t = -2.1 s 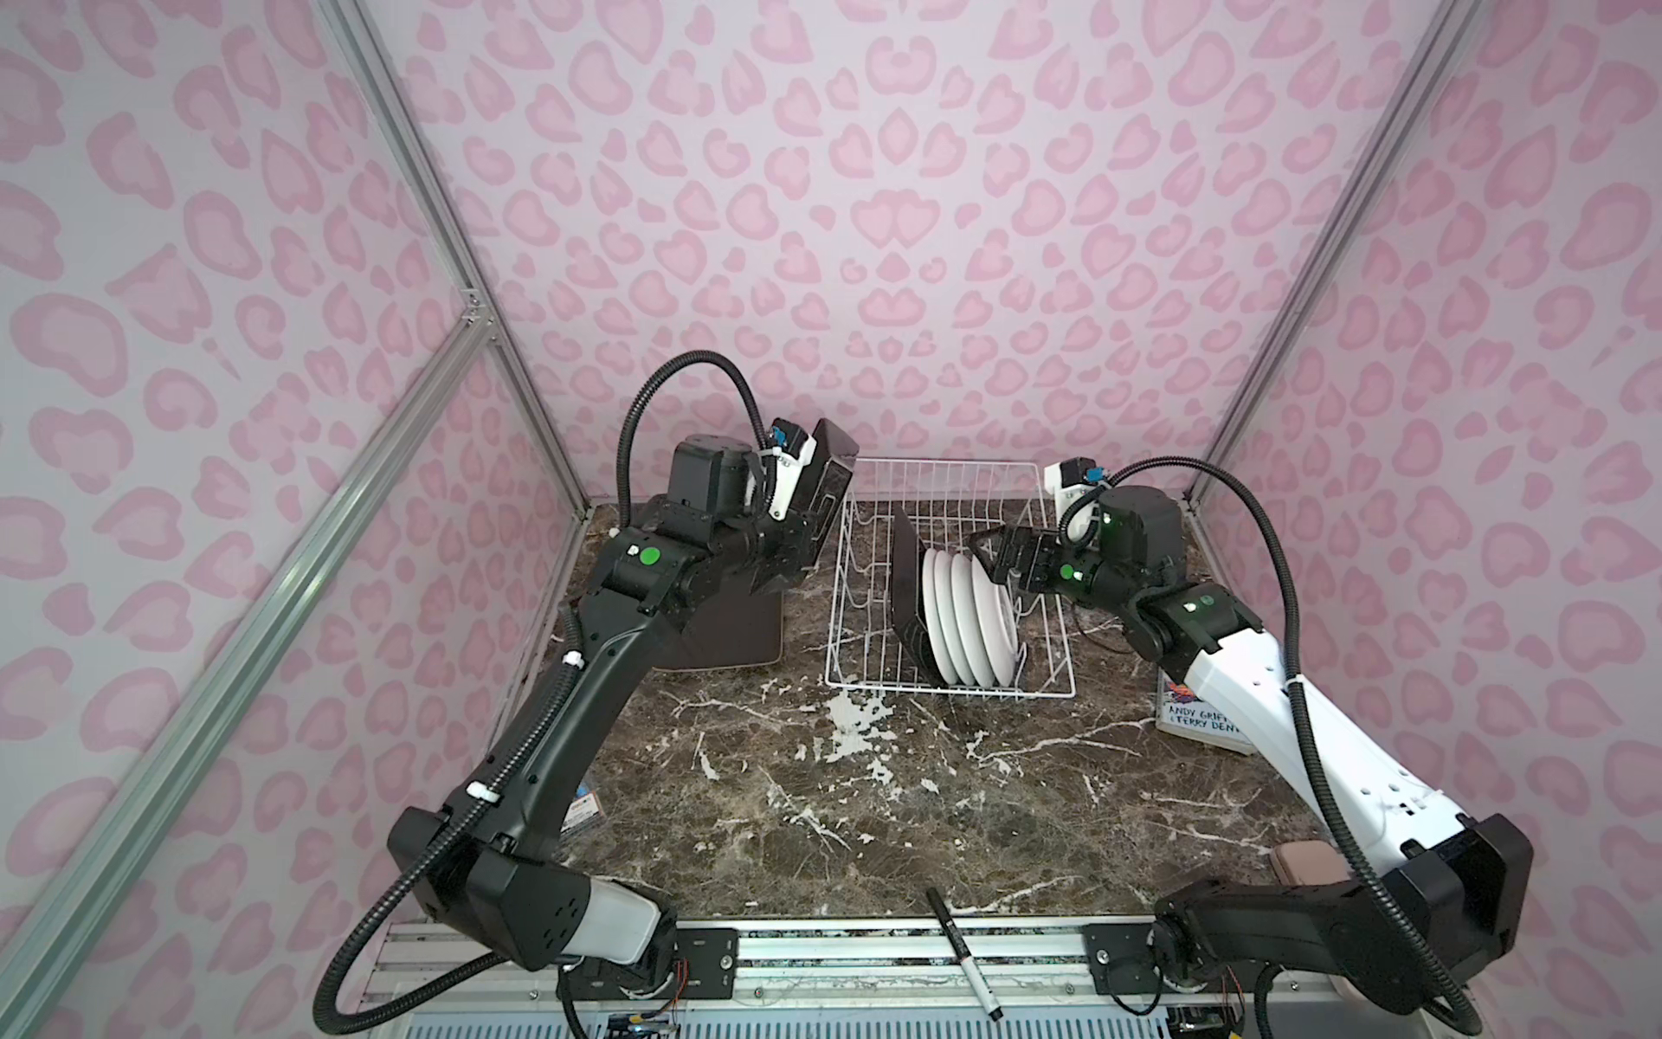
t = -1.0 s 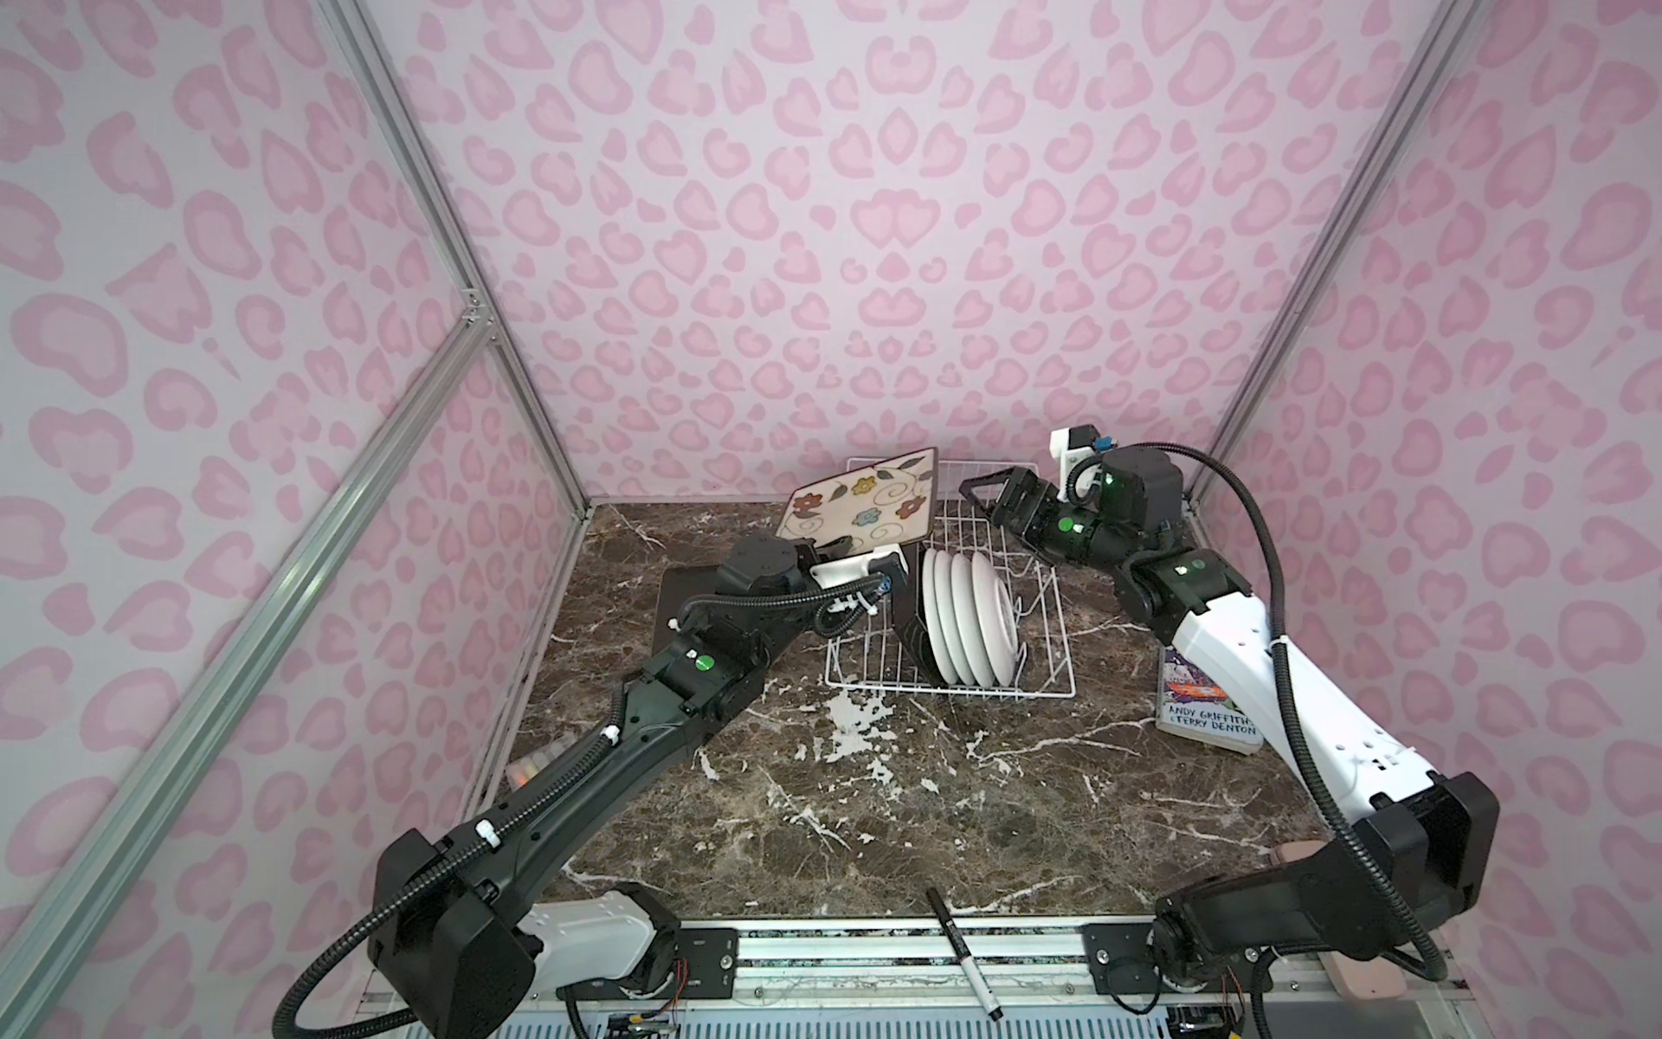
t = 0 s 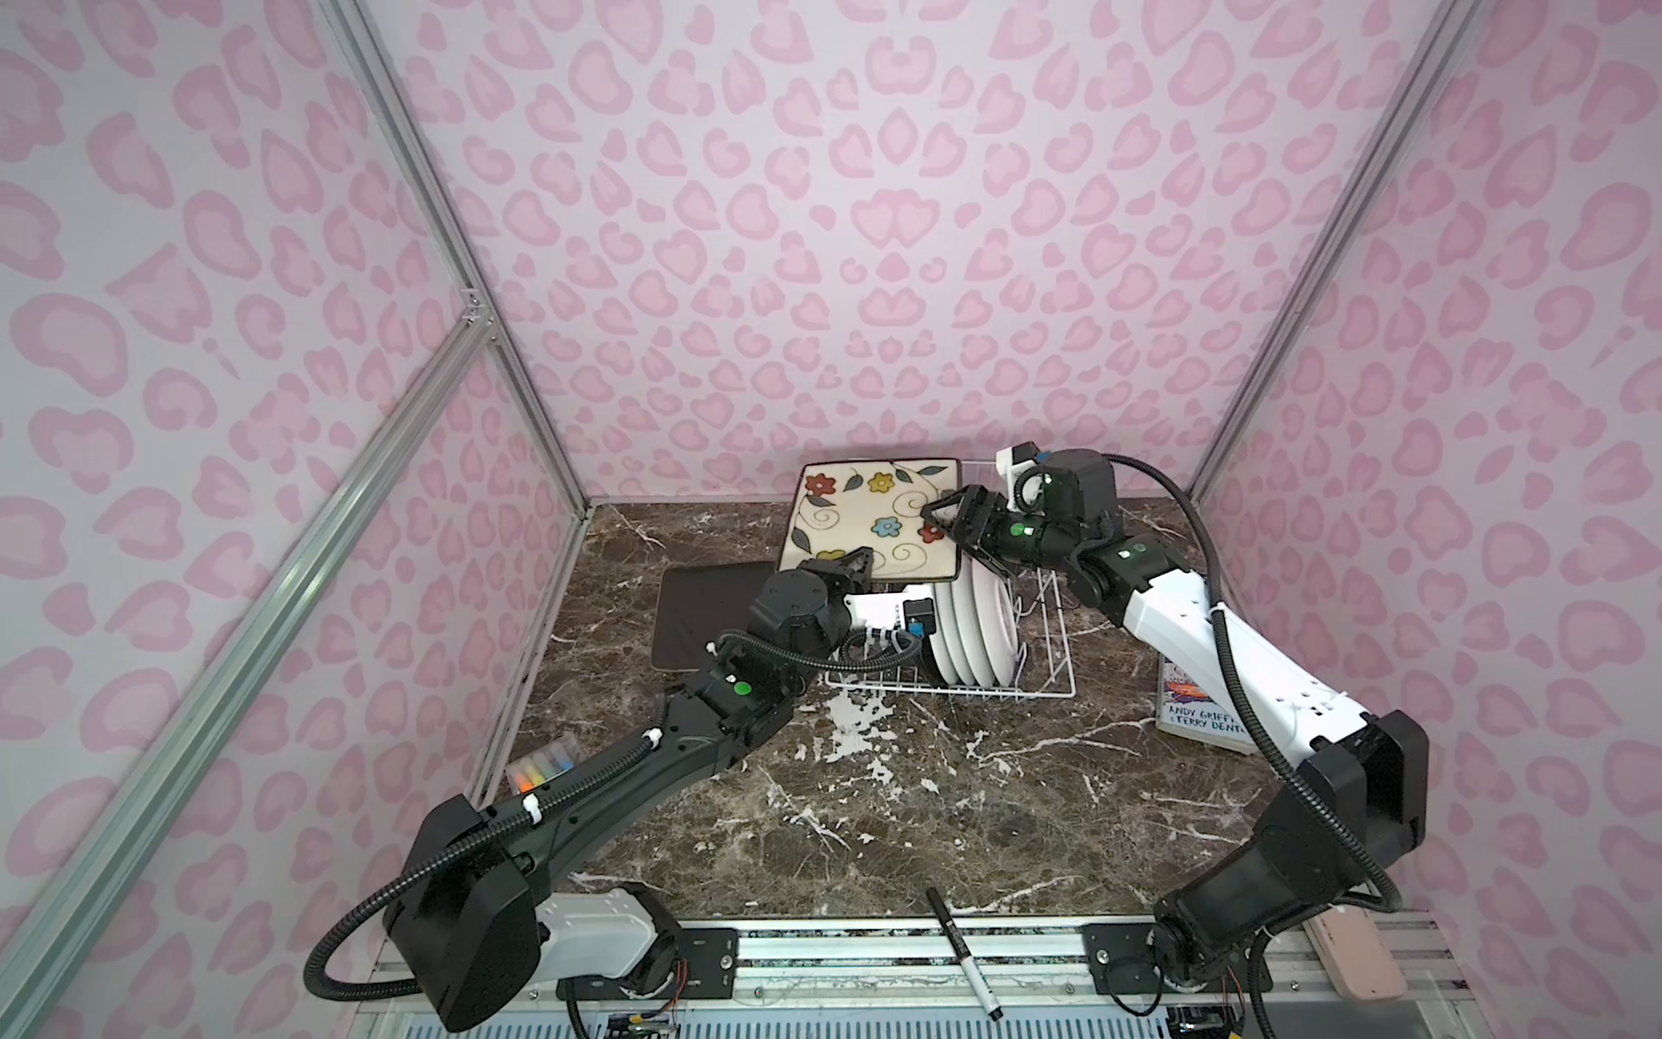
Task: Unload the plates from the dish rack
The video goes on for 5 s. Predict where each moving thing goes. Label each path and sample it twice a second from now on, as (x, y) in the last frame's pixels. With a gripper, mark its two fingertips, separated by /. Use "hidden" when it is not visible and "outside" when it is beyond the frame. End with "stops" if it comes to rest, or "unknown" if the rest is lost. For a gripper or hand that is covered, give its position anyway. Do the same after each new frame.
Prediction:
square floral plate: (873, 519) (875, 527) (880, 535) (882, 535) (889, 535) (907, 528) (928, 515) (938, 520) (936, 523) (928, 529) (920, 521)
robot's left gripper: (869, 549)/(871, 558) (872, 557)/(873, 566) (874, 563)/(875, 572) (874, 563)/(875, 571) (874, 544)/(880, 576) (858, 528)/(878, 582) (798, 519)/(842, 574) (718, 467)/(794, 498) (766, 497)/(815, 491) (803, 534)/(840, 515) (834, 549)/(864, 525)
robot's right gripper: (923, 511)/(954, 536) (921, 521)/(939, 536) (923, 529)/(932, 537) (924, 530)/(929, 536) (932, 528)/(935, 531) (958, 521)/(961, 525) (982, 509)/(985, 513) (988, 516)/(991, 520) (985, 517)/(988, 521) (978, 522)/(980, 526) (971, 516)/(973, 520)

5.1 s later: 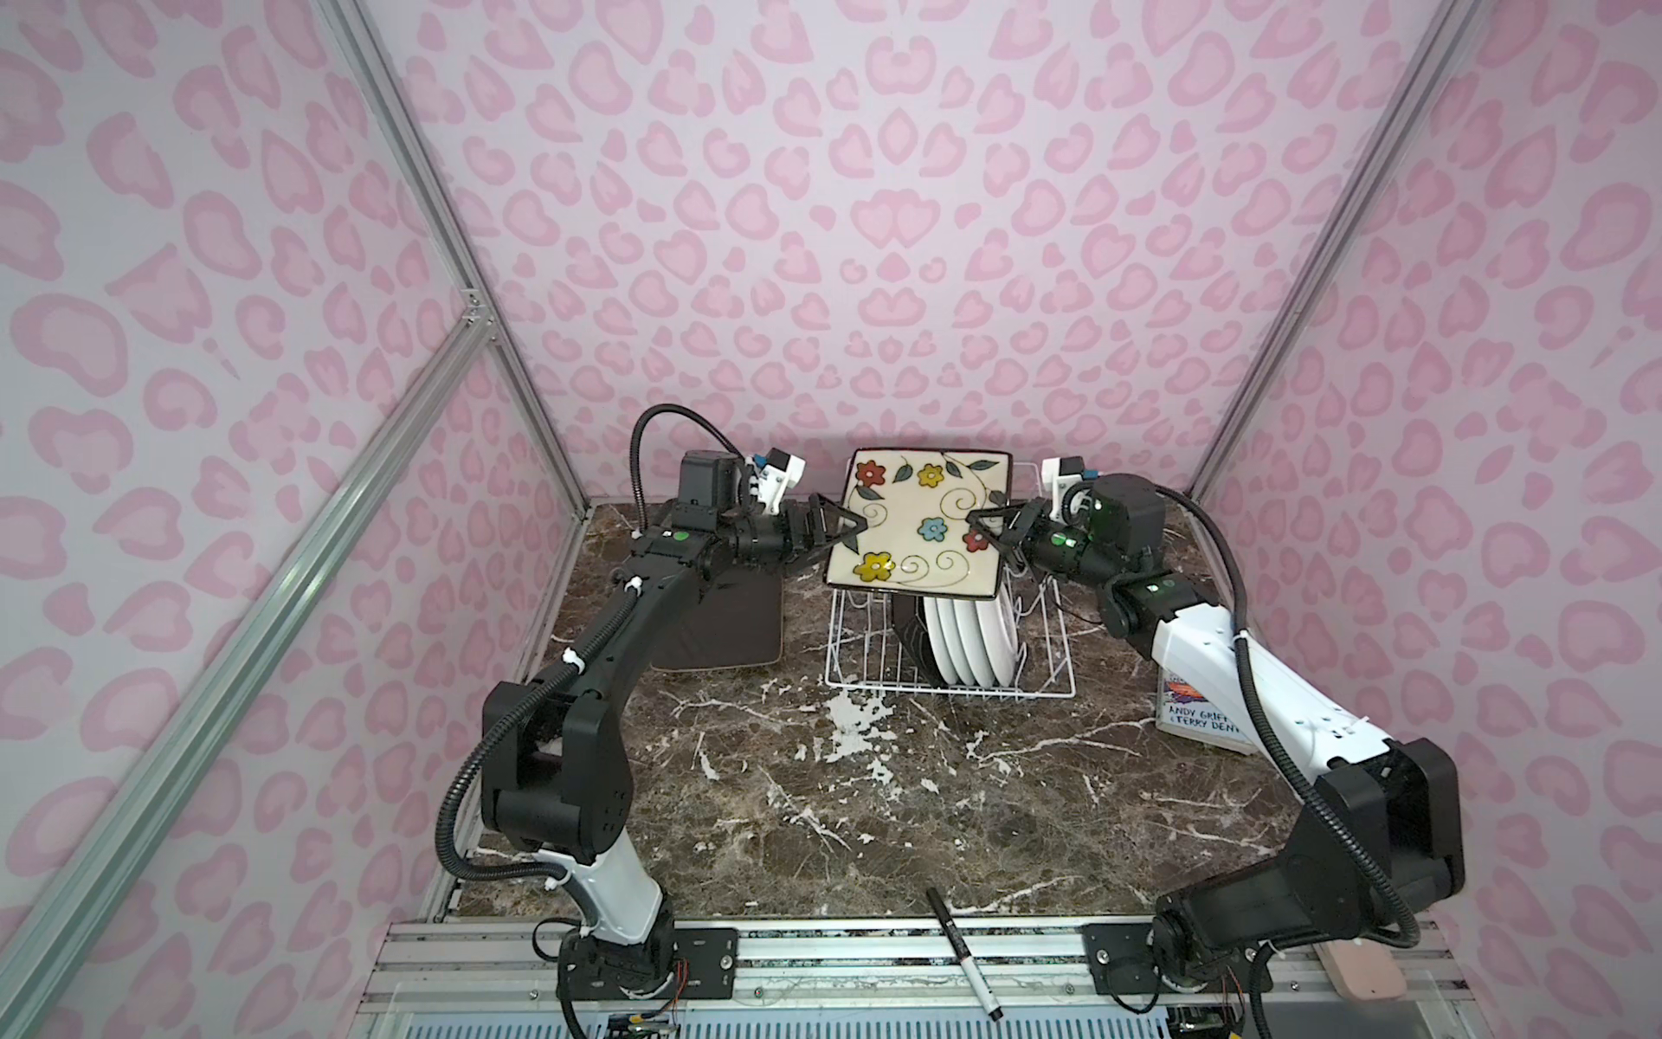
square floral plate: (919, 519) (911, 525) (904, 530) (909, 525) (909, 527) (899, 525) (884, 516) (847, 504) (793, 507) (719, 512) (701, 538)
robot's left gripper: (837, 549)/(866, 525) (851, 552)/(870, 533) (860, 550)/(870, 539) (865, 547)/(867, 543) (863, 546)/(866, 542) (857, 540)/(860, 536) (843, 531)/(847, 527) (807, 516)/(812, 512) (755, 523)/(761, 520) (686, 524)/(694, 521) (667, 546)/(674, 543)
robot's right gripper: (969, 515)/(971, 518) (959, 518)/(961, 522) (952, 522)/(954, 526) (952, 520)/(954, 524) (951, 520)/(954, 526) (951, 512)/(960, 530) (952, 503)/(972, 527) (947, 509)/(985, 527) (920, 525)/(966, 526) (893, 556)/(945, 542) (877, 574)/(932, 552)

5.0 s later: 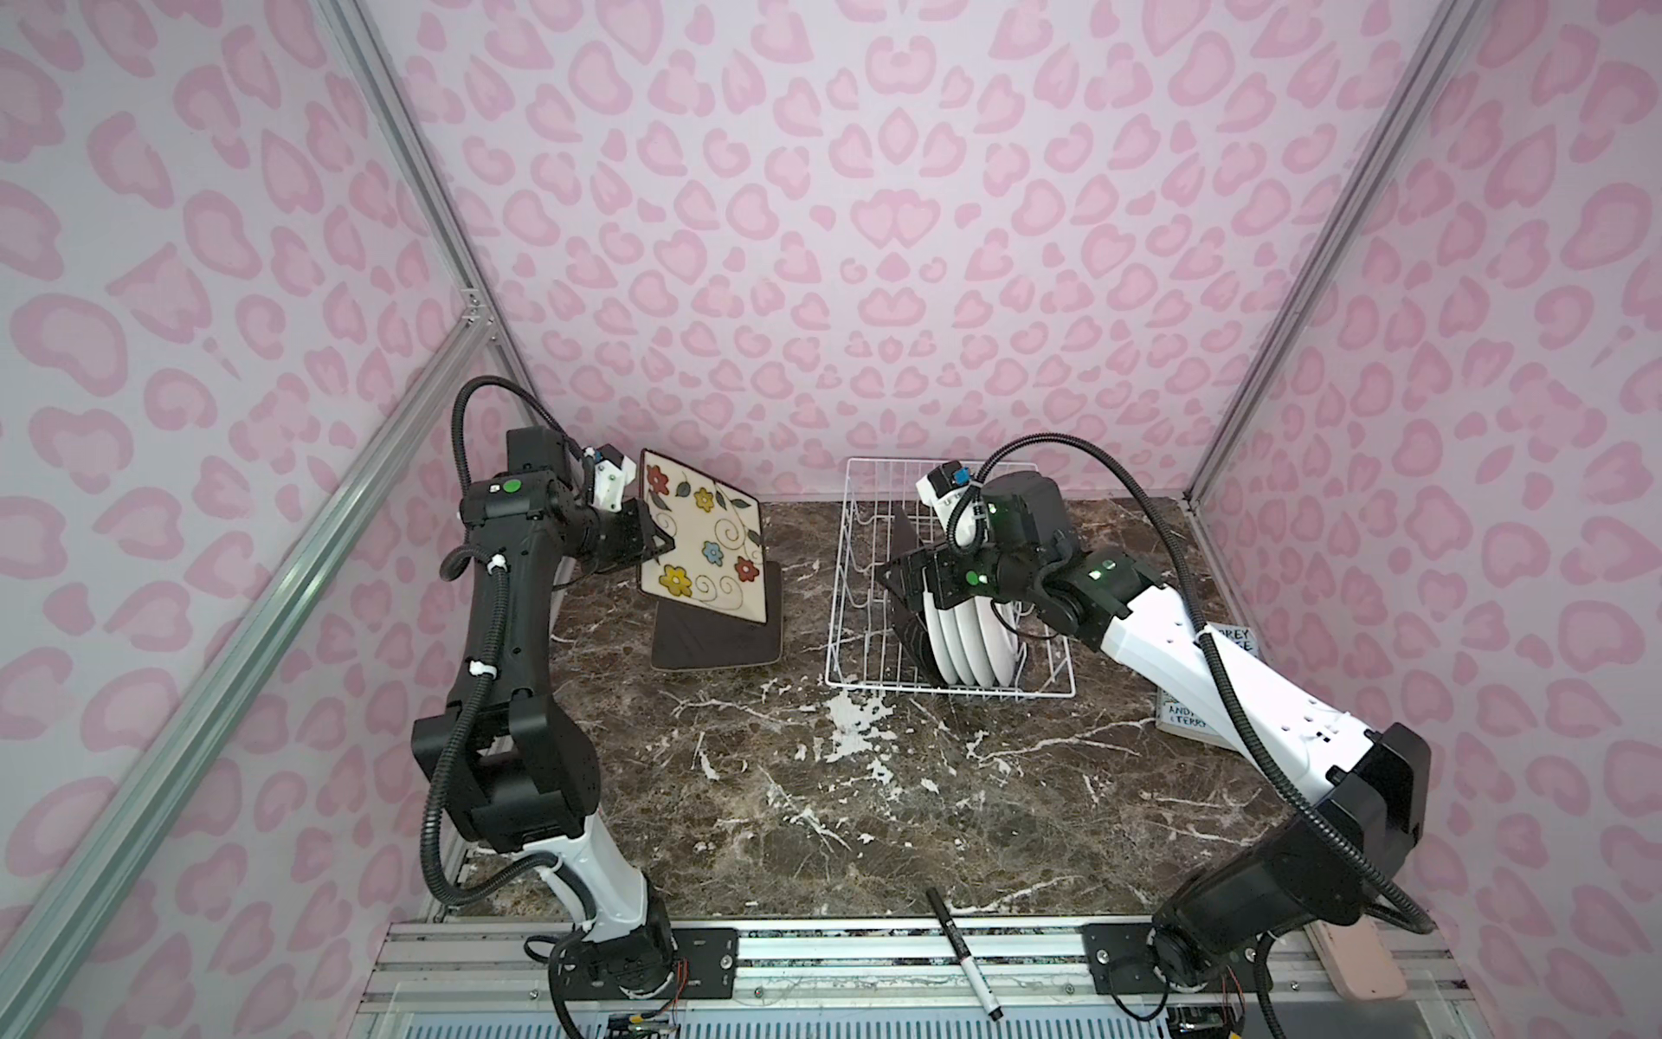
square floral plate: (701, 538) (698, 556) (703, 574) (710, 589) (712, 597) (712, 601) (713, 607) stops
robot's left gripper: (667, 546)/(674, 543) (666, 563)/(672, 559) (666, 581)/(671, 578) (674, 597)/(679, 593) (679, 607)/(684, 603) (678, 610)/(682, 606) (668, 618)/(678, 608) (655, 624)/(669, 611) (643, 624)/(658, 610) (612, 584)/(643, 559) (631, 526)/(671, 503)

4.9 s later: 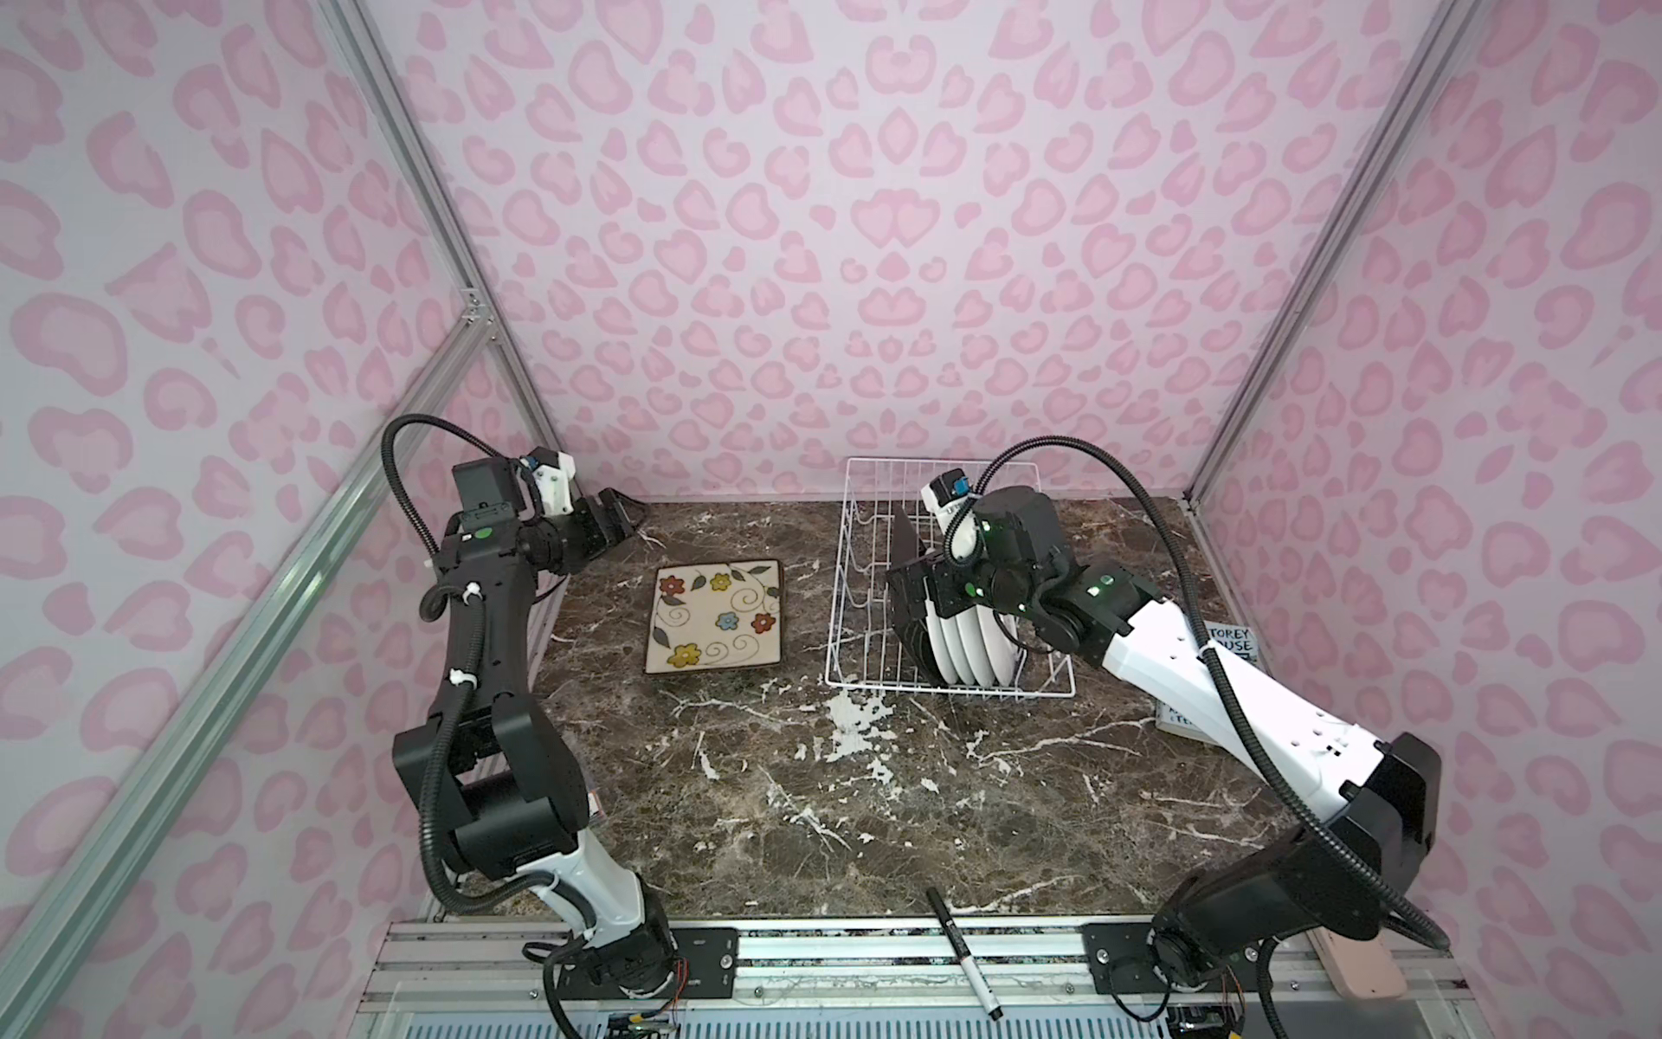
robot's left gripper: (615, 535)/(651, 510) (681, 514)/(731, 500) (761, 530)/(814, 521) (830, 555)/(873, 548) (875, 573)/(903, 569) (889, 578)/(909, 575) (901, 577)/(914, 574) (908, 576)/(916, 573) (898, 577)/(905, 574) stops
robot's right gripper: (888, 576)/(949, 550) (916, 560)/(983, 535) (929, 561)/(996, 537) (963, 564)/(1030, 548) (979, 570)/(1046, 556) stops

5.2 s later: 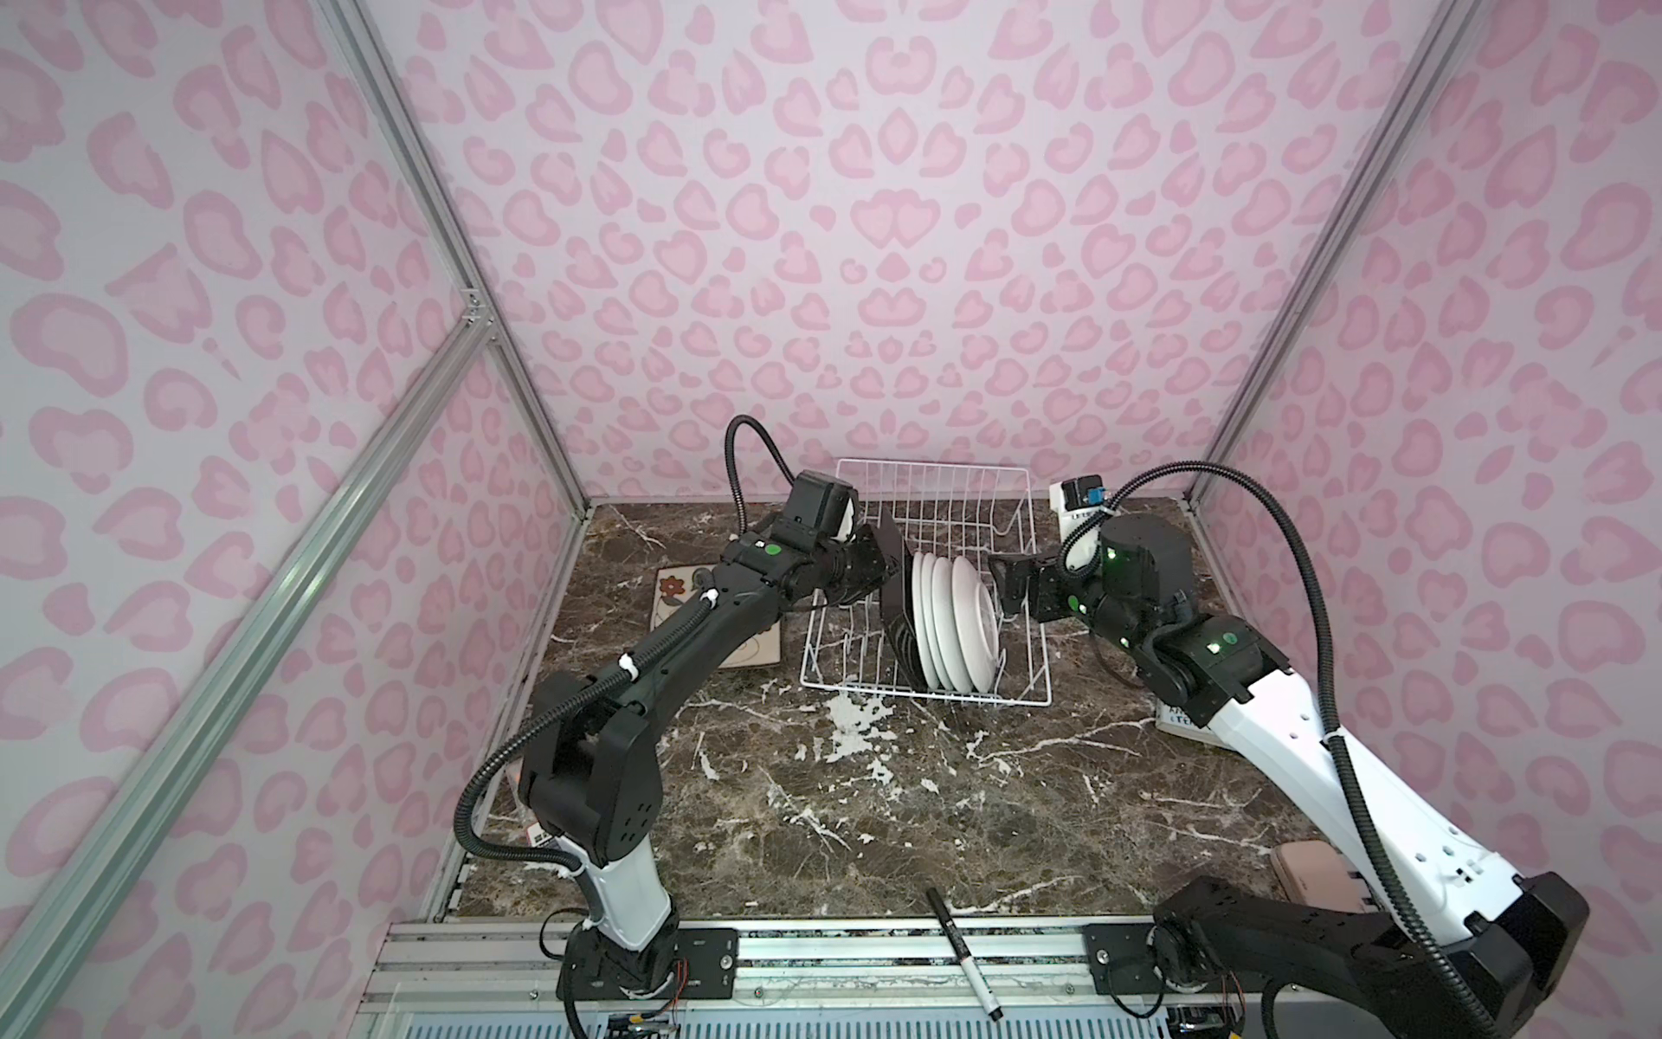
square floral plate: (896, 600) (914, 603) (911, 591) (906, 577) (889, 565) (878, 556) (868, 544) (870, 538) (878, 531) (891, 537) (905, 548)
robot's left gripper: (897, 570)/(903, 565) (914, 574)/(919, 571) (912, 564)/(917, 561) (902, 546)/(907, 544) (887, 533)/(892, 531) (870, 522)/(876, 519) (866, 513)/(872, 513) (877, 512)/(883, 513) (875, 518)/(881, 521) (880, 544)/(885, 550) (899, 581)/(902, 588)
robot's right gripper: (992, 559)/(1061, 547) (998, 559)/(1067, 548) (997, 561)/(1065, 549) (996, 560)/(1064, 549) (991, 563)/(1057, 551) (987, 562)/(1053, 554) (998, 540)/(1058, 546) (989, 538)/(1042, 556) (996, 496)/(1029, 535) (985, 480)/(1010, 525) (977, 486)/(1000, 530)

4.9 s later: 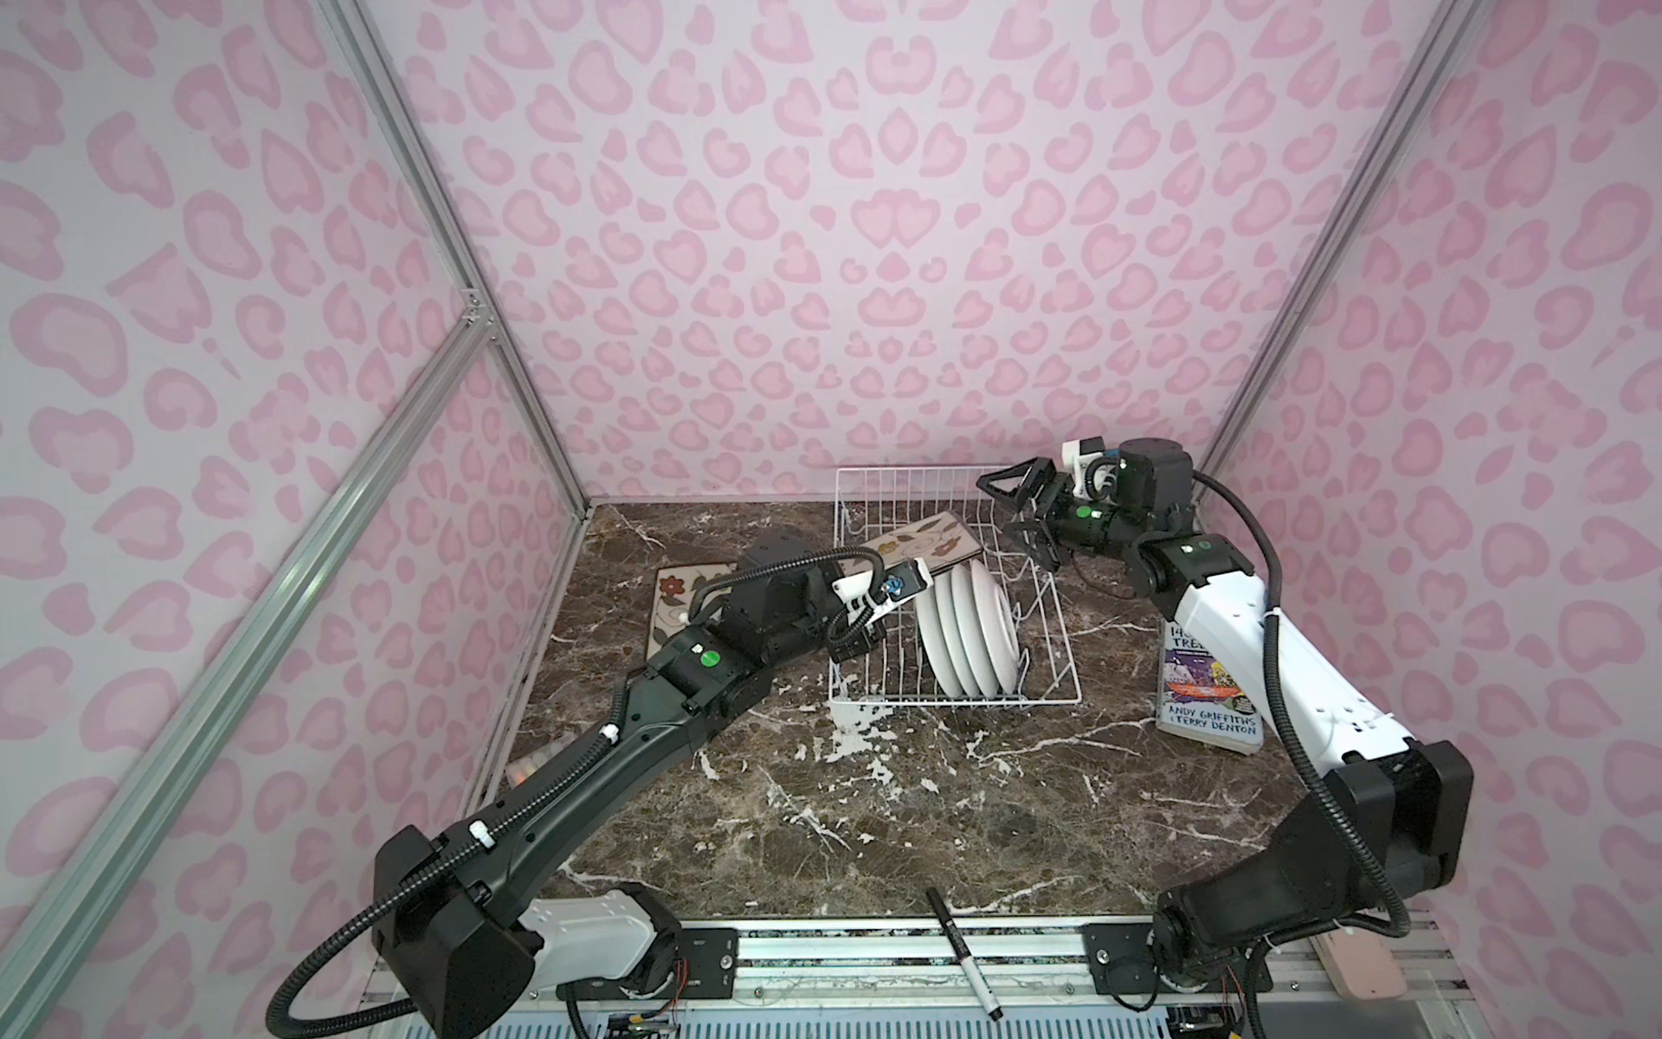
square floral plate: (906, 551) (898, 538) (902, 547) (905, 557) (911, 553) (919, 540) (944, 520) (950, 527) (945, 533) (930, 538) (922, 543)
robot's left gripper: (895, 578)/(898, 585) (900, 577)/(903, 584) (908, 606)/(909, 612) (910, 606)/(911, 613) (910, 600)/(911, 606) (900, 543)/(919, 605) (864, 526)/(903, 592) (778, 457)/(844, 492) (798, 492)/(837, 479) (854, 540)/(878, 516) (877, 546)/(891, 531)
robot's right gripper: (980, 482)/(1003, 527) (955, 515)/(979, 552) (948, 537)/(965, 560) (946, 555)/(953, 566) (949, 553)/(951, 557) (963, 533)/(965, 537) (1000, 513)/(1002, 517) (1004, 528)/(1005, 532) (996, 528)/(997, 532) (979, 531)/(980, 534) (972, 528)/(974, 531)

